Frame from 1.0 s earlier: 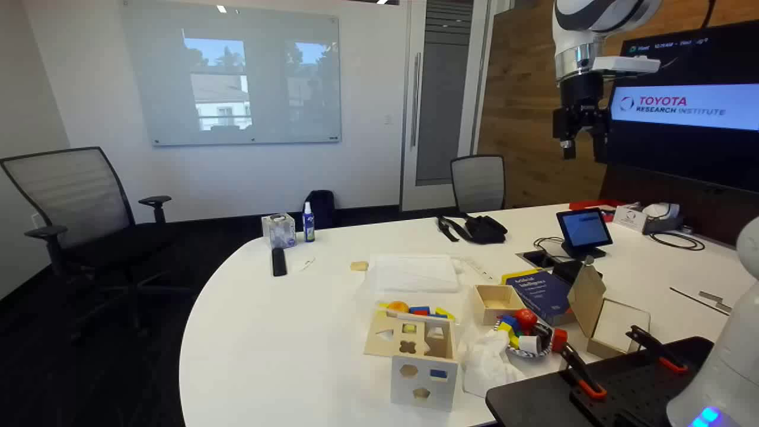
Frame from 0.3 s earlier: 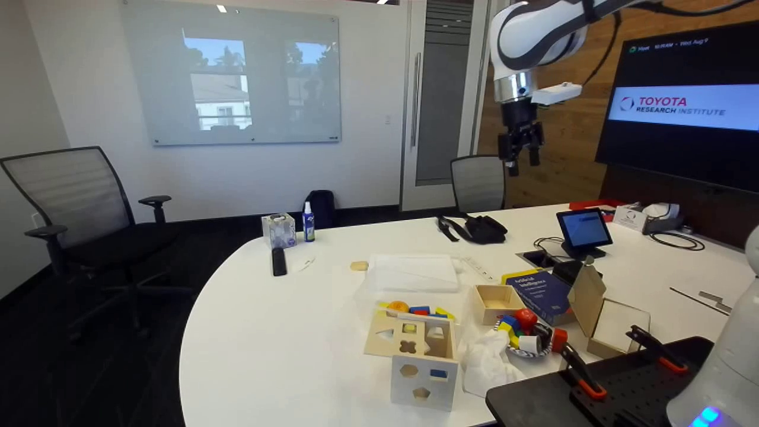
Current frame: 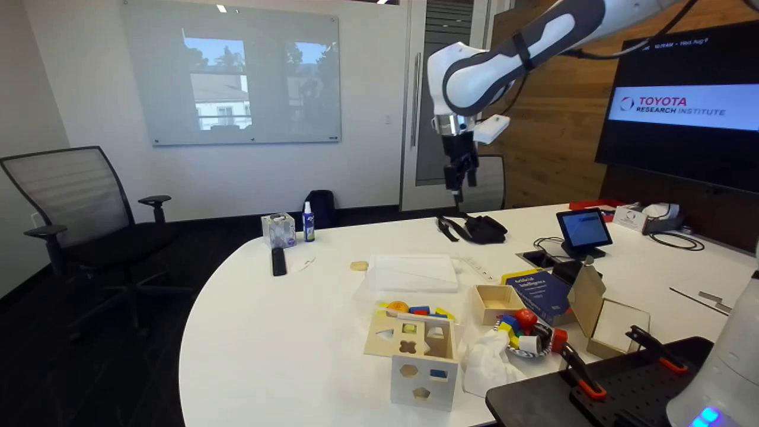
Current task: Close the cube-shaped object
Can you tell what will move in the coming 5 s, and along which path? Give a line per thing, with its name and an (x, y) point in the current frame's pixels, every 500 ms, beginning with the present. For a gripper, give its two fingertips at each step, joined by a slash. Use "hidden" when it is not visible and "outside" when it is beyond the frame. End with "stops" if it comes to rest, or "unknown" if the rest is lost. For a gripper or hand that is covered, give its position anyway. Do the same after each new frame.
wooden shape-sorter lid: (396, 336) (396, 336) (396, 336) (396, 336) (396, 336) (396, 336) (396, 336) (397, 336) (411, 337) (419, 339) (423, 339)
gripper: (472, 186)/(460, 200) (410, 222)/(404, 239) (387, 251)/(381, 270) (376, 281)/(365, 302) (377, 301)/(367, 323) (373, 309)/(368, 331) (363, 312)/(360, 332) (365, 322)/(363, 341) (379, 325)/(376, 344) (386, 329)/(381, 347) (392, 329)/(385, 347)

